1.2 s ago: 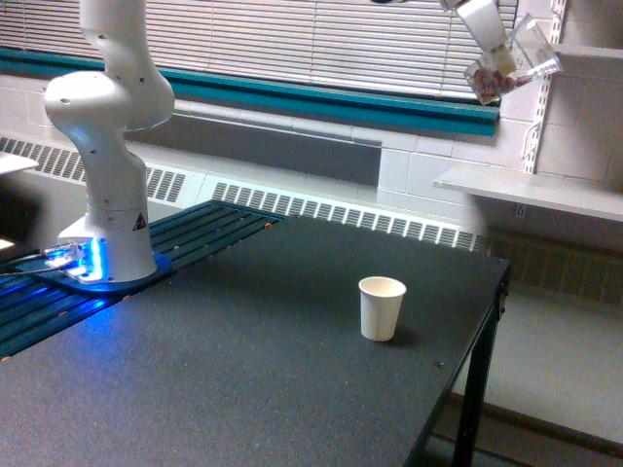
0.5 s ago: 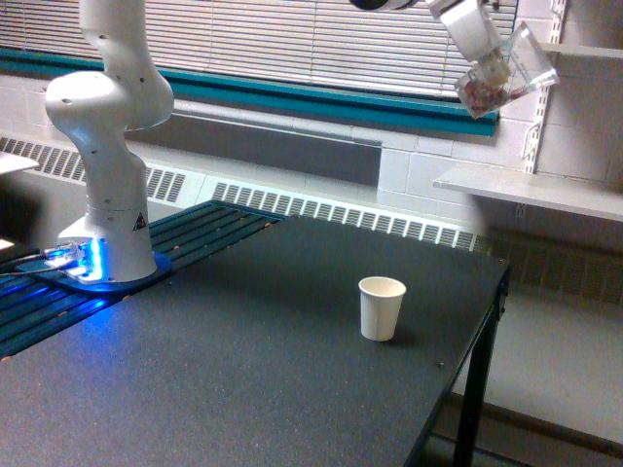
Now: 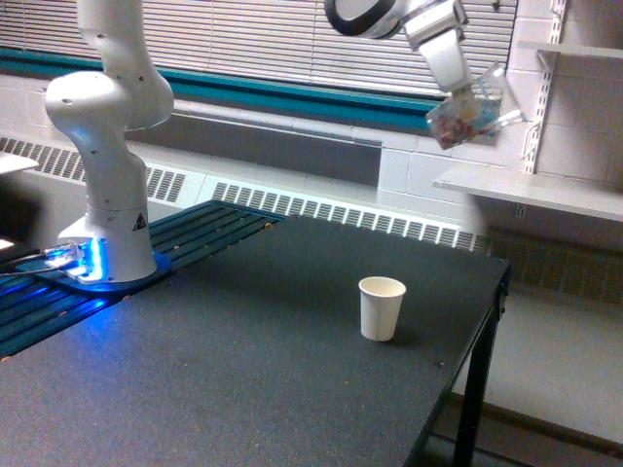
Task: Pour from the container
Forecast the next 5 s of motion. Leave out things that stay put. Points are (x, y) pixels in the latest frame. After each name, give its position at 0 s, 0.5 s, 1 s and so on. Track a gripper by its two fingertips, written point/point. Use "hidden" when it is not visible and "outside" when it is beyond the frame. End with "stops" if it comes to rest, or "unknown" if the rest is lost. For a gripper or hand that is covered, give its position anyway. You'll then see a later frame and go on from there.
clear plastic container: (474, 111) (438, 151) (403, 190) (376, 218) (357, 235) (348, 247) (344, 255) (351, 252) stops
red and white candies: (453, 130) (416, 169) (381, 206) (354, 233) (336, 249) (328, 259) (326, 266) (331, 260) (330, 261) (334, 261) (341, 260)
gripper: (474, 120)/(474, 120) (432, 156)/(432, 156) (401, 199)/(401, 198) (374, 227)/(375, 226) (355, 242)/(355, 241) (343, 258)/(343, 257) (342, 262)/(342, 261) (349, 256)/(349, 255) stops

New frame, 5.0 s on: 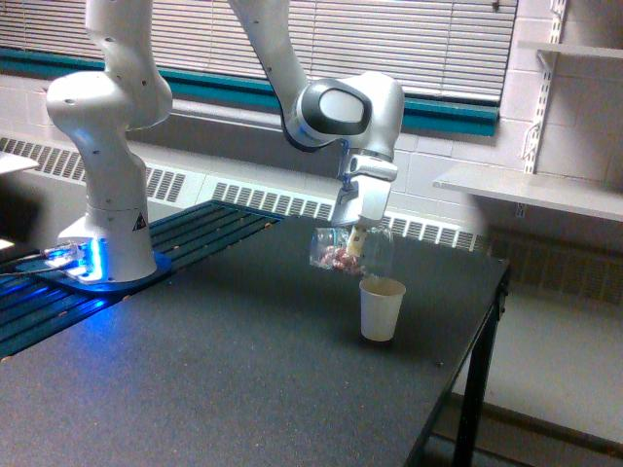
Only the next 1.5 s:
red and white candies: (341, 260) (359, 269) hidden hidden

